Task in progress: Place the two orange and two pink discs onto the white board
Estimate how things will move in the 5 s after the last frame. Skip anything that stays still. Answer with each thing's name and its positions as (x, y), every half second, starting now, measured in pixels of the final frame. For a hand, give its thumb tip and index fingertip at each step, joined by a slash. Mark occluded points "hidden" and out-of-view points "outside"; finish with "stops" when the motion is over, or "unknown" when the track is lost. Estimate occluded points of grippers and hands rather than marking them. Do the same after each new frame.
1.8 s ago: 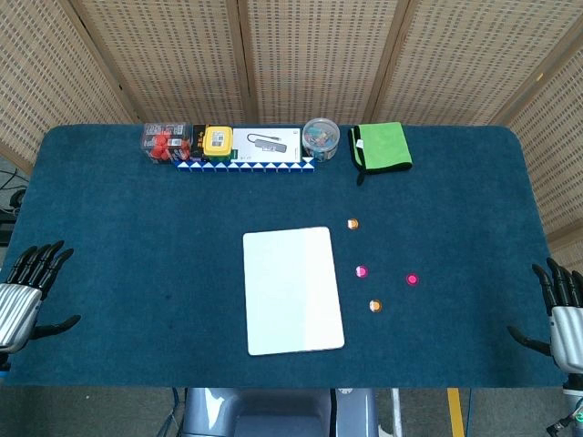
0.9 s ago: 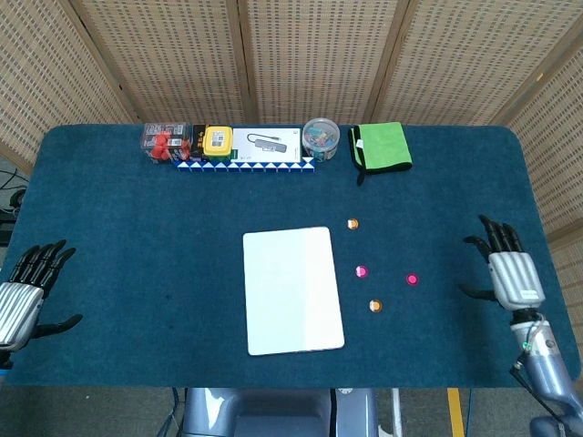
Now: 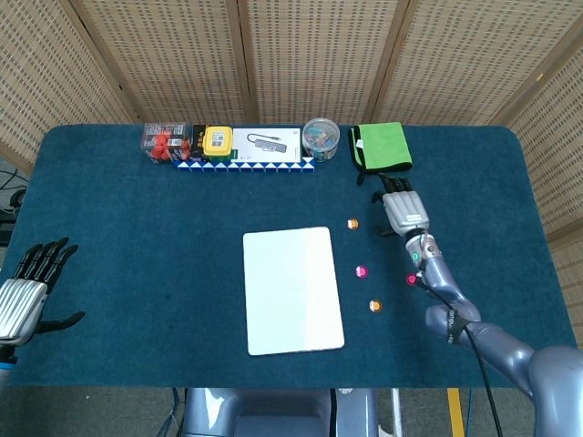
orange disc: (353, 224) (353, 224) (353, 224) (353, 225) (351, 226) (335, 231) (292, 260) (275, 280) (274, 285) stops
right robot hand: (379, 231)/(373, 201) (356, 233)/(352, 208) (354, 235)/(349, 213) (353, 236)/(348, 217) (352, 234)/(349, 218) (336, 239)/(332, 223) (293, 269)/(287, 253) (279, 290)/(258, 260) (314, 294)/(288, 261) (364, 306)/(343, 275) (376, 313)/(366, 292)

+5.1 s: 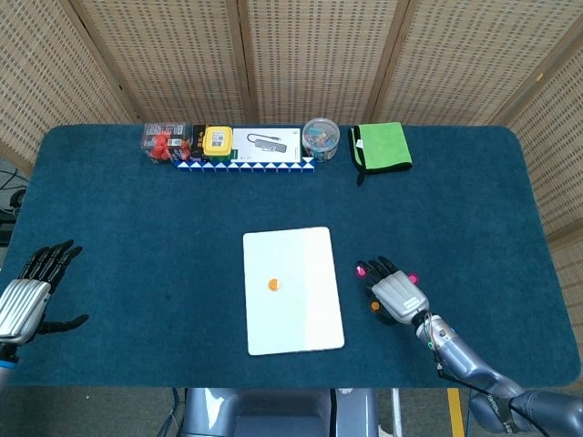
orange disc: (375, 306) (375, 306) (374, 306) (371, 308) (355, 299) (321, 290) (305, 283) stops
right robot hand: (377, 313)/(369, 295) (378, 313)/(370, 297) (380, 313)/(373, 298) (376, 314)/(370, 300) (359, 305)/(353, 290) (324, 297)/(320, 281) (311, 290)/(299, 263) (343, 281)/(333, 250) (360, 280)/(354, 256) (364, 280)/(360, 261) (363, 280)/(360, 263)

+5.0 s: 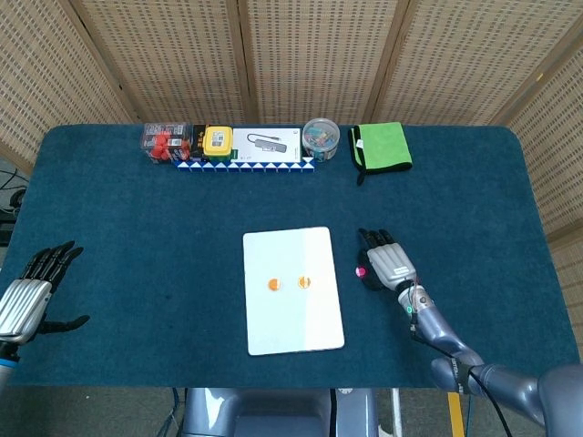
pink disc: (361, 271) (352, 275) (319, 302) (302, 315) stops
pink disc: (412, 280) (412, 280) (412, 280) (412, 280) hidden (412, 280) (412, 280) (412, 280) (412, 280) (373, 285) (308, 302)
right robot hand: (363, 280)/(360, 263) (357, 283)/(353, 267) (323, 308)/(318, 293) (321, 320)/(300, 279) (372, 290)/(361, 258) (402, 291)/(394, 267) (412, 290)/(407, 268) (413, 289)/(409, 270) (413, 289)/(411, 271) (377, 293)/(371, 276) (313, 309)/(304, 294)

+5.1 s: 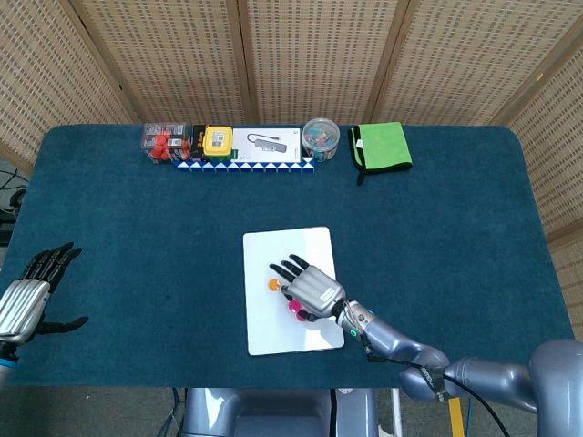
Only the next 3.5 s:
pink disc: (294, 306) (280, 314) stops
right robot hand: (300, 312)/(290, 299) (284, 320)/(271, 304) (279, 322)/(262, 303) (281, 323)/(263, 304) (283, 324)/(264, 304) (296, 312)/(276, 288) (374, 269)/(365, 231) (486, 281)/(497, 223)

